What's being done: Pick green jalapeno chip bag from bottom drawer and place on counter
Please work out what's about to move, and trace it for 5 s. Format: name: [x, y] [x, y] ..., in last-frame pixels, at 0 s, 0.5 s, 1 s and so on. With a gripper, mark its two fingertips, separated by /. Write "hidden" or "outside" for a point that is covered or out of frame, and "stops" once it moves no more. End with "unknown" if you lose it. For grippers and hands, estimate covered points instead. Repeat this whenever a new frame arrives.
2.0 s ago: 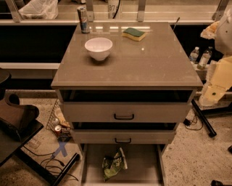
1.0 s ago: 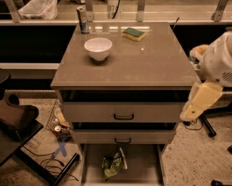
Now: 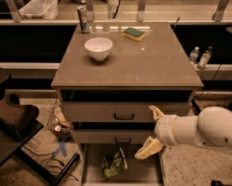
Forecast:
robot gripper with tan padded fingers: [150, 107]/[136, 157] [153, 103]/[134, 148] [154, 105]/[133, 147] [153, 113]/[133, 154] [153, 128]/[134, 166] [148, 140]/[130, 176] [144, 147]/[127, 182] [137, 149]/[121, 182] [128, 149]/[113, 181] [123, 150]/[108, 180] [118, 152]/[106, 178]

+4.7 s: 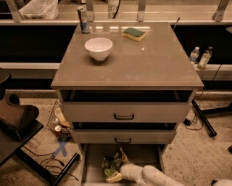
green jalapeno chip bag: [114, 165] [112, 166] [111, 167] [110, 168] [110, 169] [111, 169] [114, 168] [124, 169] [131, 173] stops
robot gripper with tan padded fingers: [121, 150]/[107, 180] [116, 153]/[105, 177] [112, 157]/[104, 173] [110, 159]/[105, 171] [109, 161]/[106, 168] [108, 162]/[107, 165] [111, 161]/[110, 163] [121, 159]/[120, 162] [127, 159]/[127, 162] [126, 157]/[125, 160] [127, 149]/[122, 159]

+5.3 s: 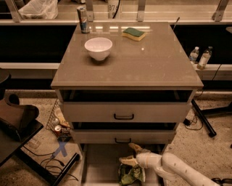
robot gripper with tan padded fingers: [129, 144]/[120, 159] [130, 144]/[120, 164] [131, 144]/[119, 169] [130, 144]/[120, 164] [129, 145]/[120, 160] [129, 153]/[124, 161] [130, 160]/[129, 163] [130, 158]/[128, 166] [132, 151]/[124, 176] [132, 152]/[125, 185] [130, 154]/[124, 185]

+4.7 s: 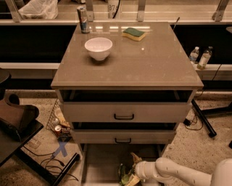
robot gripper with tan padded fingers: [131, 153]/[125, 185] [129, 155]/[124, 185] [126, 158]/[122, 185] [123, 161]/[120, 182] [121, 164]/[118, 180] [120, 166]/[118, 178] [120, 169]/[118, 176] [119, 170]/[118, 175] [119, 170]/[117, 175] [119, 168]/[117, 179] [121, 161]/[118, 184]

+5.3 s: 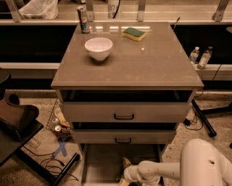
green jalapeno chip bag: [132, 177] [132, 177] [132, 177] [132, 177] [132, 177] [131, 177] [131, 177] [132, 175] [133, 172] [136, 166] [140, 160]
robot gripper with tan padded fingers: [123, 158]/[120, 185] [127, 155]/[122, 185] [127, 156]/[123, 185] [125, 160]/[123, 182] [124, 165]/[123, 178] [123, 168]/[123, 175] [123, 169]/[123, 174] [123, 167]/[123, 173] [125, 164]/[124, 168] [127, 156]/[127, 160] [131, 149]/[130, 153]

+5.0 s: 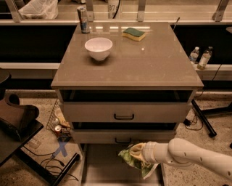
green jalapeno chip bag: [140, 160] [142, 158] [144, 155] [150, 148] [160, 136] [168, 124] [173, 110] [175, 92] [176, 86] [170, 70] [160, 52]
robot gripper with tan padded fingers: [131, 149]/[130, 153] [134, 145]/[133, 150] [136, 142]/[135, 146] [141, 133]/[140, 138] [150, 121]/[149, 125] [158, 108]/[156, 112] [163, 91]/[161, 96] [165, 73]/[163, 78] [166, 67]/[164, 72] [160, 51]/[159, 56] [151, 33]/[150, 38]

